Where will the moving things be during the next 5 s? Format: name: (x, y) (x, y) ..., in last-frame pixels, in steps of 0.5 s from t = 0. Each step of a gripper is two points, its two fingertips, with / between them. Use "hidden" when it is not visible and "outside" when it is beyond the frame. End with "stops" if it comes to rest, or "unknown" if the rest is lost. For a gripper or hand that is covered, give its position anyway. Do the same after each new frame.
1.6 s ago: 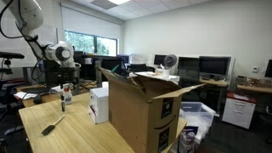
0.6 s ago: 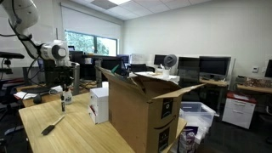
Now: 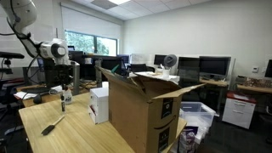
red marker: (67, 93) (68, 89) (68, 84) (64, 84) (58, 91) (53, 97) (51, 100) (50, 102) (49, 103) (47, 105) (46, 107)
black robot gripper: (65, 90)/(68, 89) (65, 85)/(69, 84) (64, 80)/(68, 79) (61, 79)/(64, 78) (55, 86)/(58, 85) (50, 91)/(54, 91) (48, 93)/(52, 93) (47, 95)/(51, 95) (46, 97)/(50, 97) (45, 99)/(49, 98) (44, 101)/(48, 100)

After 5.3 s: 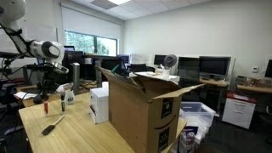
black robot gripper: (43, 102)/(47, 101) (45, 101)/(48, 100) (46, 100)/(49, 100) (46, 100)/(50, 99) (46, 100)/(50, 99) (44, 100)/(51, 99) (40, 98)/(53, 97) (38, 93)/(55, 92) (39, 90)/(56, 90) (41, 90)/(58, 89) (44, 89)/(61, 89)

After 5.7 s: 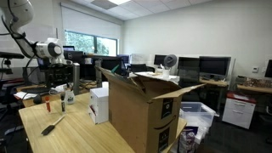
black robot gripper: (48, 89)/(65, 88) (56, 88)/(72, 86) (62, 88)/(76, 87) (66, 89)/(78, 88) (70, 90)/(76, 89) (71, 91)/(75, 90) (70, 90)/(78, 89) (69, 89)/(80, 87) stops

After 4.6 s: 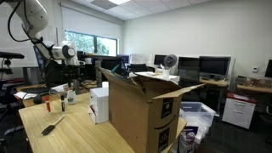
dark green pen: (72, 94) (72, 94) (72, 94) (72, 94) (73, 92) (74, 89) (74, 87) (77, 81) (81, 80) (79, 90) (80, 102)
black robot gripper: (69, 87)/(80, 86) (69, 87)/(80, 86) (69, 88)/(79, 87) (71, 90)/(76, 89) (72, 88)/(75, 87) (72, 85)/(75, 84) (72, 82)/(75, 81) (75, 75)/(78, 74) (78, 75)/(82, 74) (77, 84)/(81, 83) (74, 86)/(82, 84)

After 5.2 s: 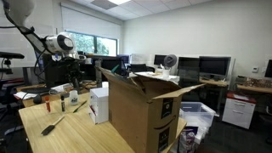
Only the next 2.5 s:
black robot gripper: (73, 86)/(82, 84) (71, 85)/(84, 83) (70, 83)/(84, 82) (67, 82)/(82, 81) (66, 79)/(82, 77) (66, 78)/(82, 76)

